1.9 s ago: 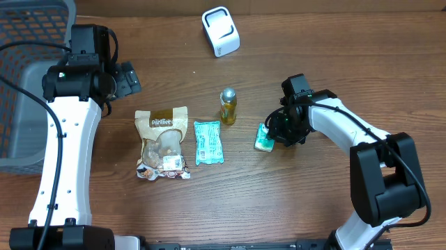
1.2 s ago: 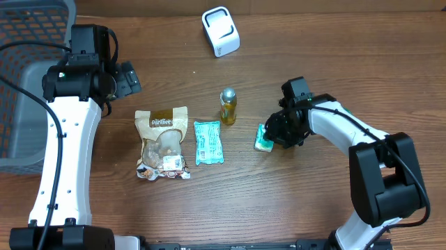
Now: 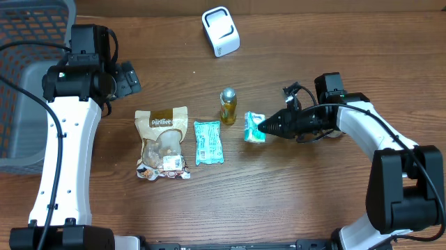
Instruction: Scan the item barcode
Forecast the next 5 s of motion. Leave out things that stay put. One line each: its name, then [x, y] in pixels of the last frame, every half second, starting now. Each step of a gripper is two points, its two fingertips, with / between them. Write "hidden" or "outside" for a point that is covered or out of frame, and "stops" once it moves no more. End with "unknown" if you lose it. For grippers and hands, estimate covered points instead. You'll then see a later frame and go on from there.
small teal tissue pack: [255, 128] [253, 126] [252, 126] [251, 127] [250, 128] [249, 139] [251, 143] stops
robot's right gripper: [260, 129]/[260, 129] [258, 127]/[258, 127] [258, 127]/[258, 127] [258, 127]/[258, 127] [258, 127]/[258, 128] [258, 127]/[258, 127] [260, 136]/[265, 137] [253, 142]/[262, 141] [254, 141]/[263, 141] [253, 145]/[262, 147] [248, 147]/[258, 149]

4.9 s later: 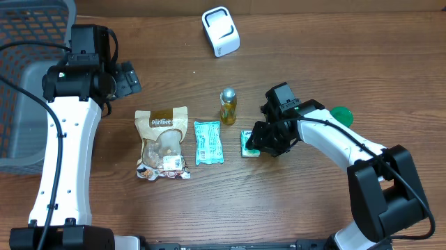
robot's right gripper: [249, 147]/[259, 149] [250, 145]/[260, 147] [246, 147]/[257, 150] [248, 143]/[258, 145] [249, 142]/[259, 144] [250, 143]/[256, 144] [251, 144]/[256, 146] [254, 145]/[255, 145] [255, 145]/[255, 145] [254, 145]/[254, 145] [251, 141]/[251, 141]

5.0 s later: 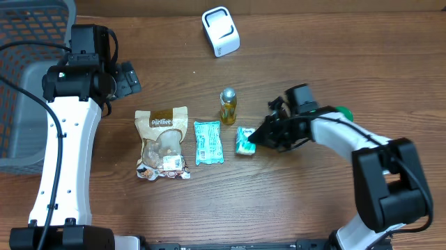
small teal tissue pack: [246, 141] [252, 131] [253, 129] [254, 134] [269, 139] [274, 99] [261, 54] [244, 12] hidden [220, 6] hidden
robot's right gripper: [251, 141]/[251, 141] [257, 130]/[257, 130] [257, 129]/[257, 129] [259, 133]/[259, 133] [276, 140]/[276, 140] [281, 96]/[281, 96] [268, 48]/[268, 48] [256, 9]/[256, 9] [237, 12]/[237, 12] [227, 12]/[227, 12] [225, 16]/[225, 16]

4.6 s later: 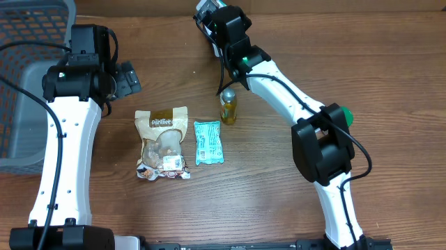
small teal tissue pack: [220, 6] hidden hidden hidden hidden hidden [288, 115] [294, 128] stops
robot's right gripper: [226, 14]/[226, 14] [225, 19]/[225, 19] [227, 23]/[227, 23] [232, 24]/[232, 24] [241, 19]/[241, 19] [283, 65]/[283, 65] [295, 117]/[295, 117] [292, 122]/[299, 122] [283, 119]/[298, 119] [274, 123]/[274, 123] [275, 124]/[275, 124]

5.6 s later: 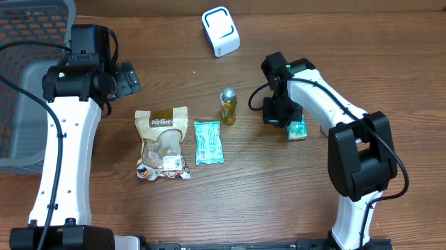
small teal tissue pack: [296, 128] [306, 127] [312, 127] stops
robot's right gripper: [277, 125]/[277, 125] [291, 127]/[291, 127] [293, 126]/[304, 127] [275, 106]/[307, 112] [270, 90]/[301, 97] [268, 85]/[299, 93] [268, 85]/[299, 93] [268, 85]/[299, 93] [266, 87]/[297, 95] [270, 96]/[296, 102] [277, 87]/[312, 95]

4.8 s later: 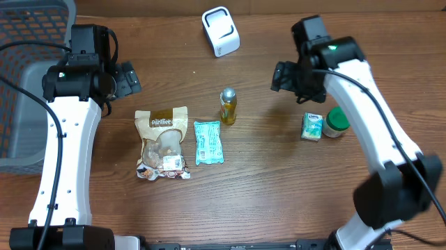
yellow bottle with silver cap: [229, 107] [229, 107] [229, 107] [229, 107] [229, 107] [229, 107] [229, 107] [229, 107] [229, 107] [229, 107] [238, 110]
robot's right gripper: [276, 87]/[305, 94] [278, 89]/[313, 98] [275, 87]/[310, 96] [272, 88]/[306, 97] [271, 89]/[305, 98] [245, 96]/[280, 100] [213, 91]/[248, 89] [212, 93]/[247, 91] [214, 99]/[244, 97] [226, 105]/[238, 104] [238, 106]/[248, 106]

